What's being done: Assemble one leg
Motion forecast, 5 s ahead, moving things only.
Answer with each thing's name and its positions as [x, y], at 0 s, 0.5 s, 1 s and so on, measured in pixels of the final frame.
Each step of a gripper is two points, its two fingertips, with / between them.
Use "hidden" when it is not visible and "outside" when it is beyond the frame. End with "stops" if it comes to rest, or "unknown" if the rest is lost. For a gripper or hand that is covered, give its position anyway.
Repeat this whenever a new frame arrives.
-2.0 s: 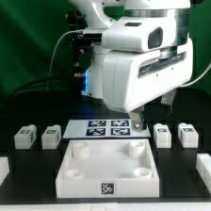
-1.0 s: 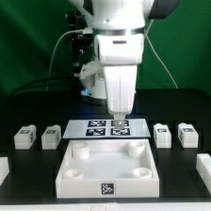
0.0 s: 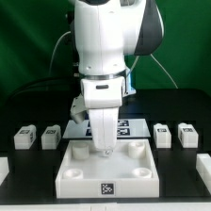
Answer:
white square tabletop: [107, 169] [108, 170] [115, 172] [132, 176] [152, 180] [158, 181] [156, 182] stops
robot gripper: [107, 155]/[107, 136] [106, 149]/[106, 144] [111, 151]/[111, 146] [124, 156]/[123, 151] [143, 160]/[142, 155] [148, 162]/[147, 156] [145, 162]/[144, 157] [145, 162]/[144, 157] [148, 170]/[143, 149] stops

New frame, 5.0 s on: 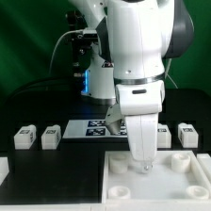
robot gripper: [146, 171]/[144, 149] [167, 149]/[185, 134] [175, 138]/[205, 131] [177, 135]/[209, 131] [175, 134]/[209, 132] [175, 135]/[208, 134] [180, 136]/[209, 133] [175, 138]/[208, 136] [172, 139]/[205, 138] [180, 139]/[197, 139] [181, 136]/[198, 134]

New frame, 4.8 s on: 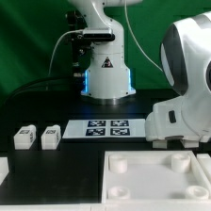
white table leg with tags: [189, 136] [190, 127] [191, 118] [192, 108] [200, 105] [205, 119] [199, 147] [198, 162] [201, 166] [204, 168] [201, 168]
robot gripper: [180, 139]/[197, 139] [182, 130]/[200, 128] [183, 116]/[202, 113] [181, 97]/[205, 93] [186, 85]/[209, 81] [190, 95]/[209, 91] [183, 122]/[209, 119] [181, 137]/[209, 134] [184, 142]/[209, 139] [189, 144]/[209, 140] [178, 146]/[209, 142]

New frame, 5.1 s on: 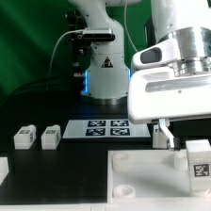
robot gripper: [176, 146]/[209, 142] [176, 146]/[209, 142] [171, 146]/[209, 141] [170, 150]/[209, 145] [173, 157]/[209, 154] [180, 154]/[209, 156] [186, 149]/[209, 157] [192, 145]/[207, 162] [195, 142]/[209, 161] [185, 147]/[209, 157] [179, 157]/[209, 156]

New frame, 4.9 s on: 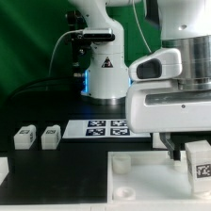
white table leg with tags: [200, 170] [202, 170] [204, 170] [204, 171] [201, 171] [199, 170] [200, 171] [202, 171] [204, 171] stops
robot gripper: [177, 157]/[209, 156] [184, 155]/[209, 157] [194, 149]/[209, 159] [199, 144]/[209, 163] [189, 149]/[209, 163] [179, 155]/[209, 158] [182, 155]/[209, 159] [191, 151]/[208, 163] [198, 147]/[208, 168] [192, 150]/[209, 168] [181, 155]/[209, 165]

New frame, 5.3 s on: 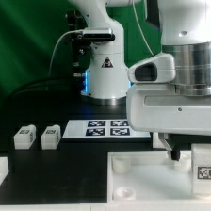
robot gripper: [176, 158]/[209, 162] [186, 156]/[209, 162] [200, 154]/[205, 169] [199, 148]/[206, 175] [186, 153]/[209, 170] [183, 156]/[209, 165] [188, 156]/[209, 161] [196, 150]/[209, 165] [200, 154]/[209, 170] [190, 152]/[209, 168] [183, 161]/[209, 166]

